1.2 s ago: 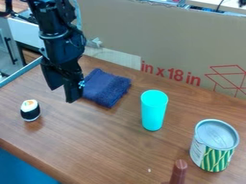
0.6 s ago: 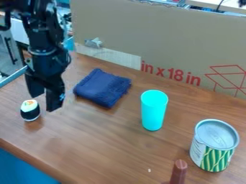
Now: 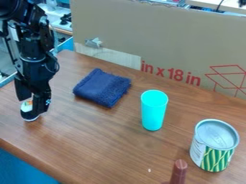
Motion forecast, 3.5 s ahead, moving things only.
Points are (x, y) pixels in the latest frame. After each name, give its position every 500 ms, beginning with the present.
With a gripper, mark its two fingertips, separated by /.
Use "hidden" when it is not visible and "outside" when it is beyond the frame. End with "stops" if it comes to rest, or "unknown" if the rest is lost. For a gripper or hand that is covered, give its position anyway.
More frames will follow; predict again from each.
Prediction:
toy sushi roll: (30, 110) (30, 110) (30, 109) (40, 91) (57, 61) (63, 66) (67, 69) (69, 70)
black robot gripper: (24, 99)/(40, 113) (22, 103)/(37, 116) (24, 109)/(36, 117) (36, 93)/(44, 98) (54, 65)/(60, 69) (58, 67)/(66, 72) (59, 68)/(72, 75) (56, 69)/(71, 75)

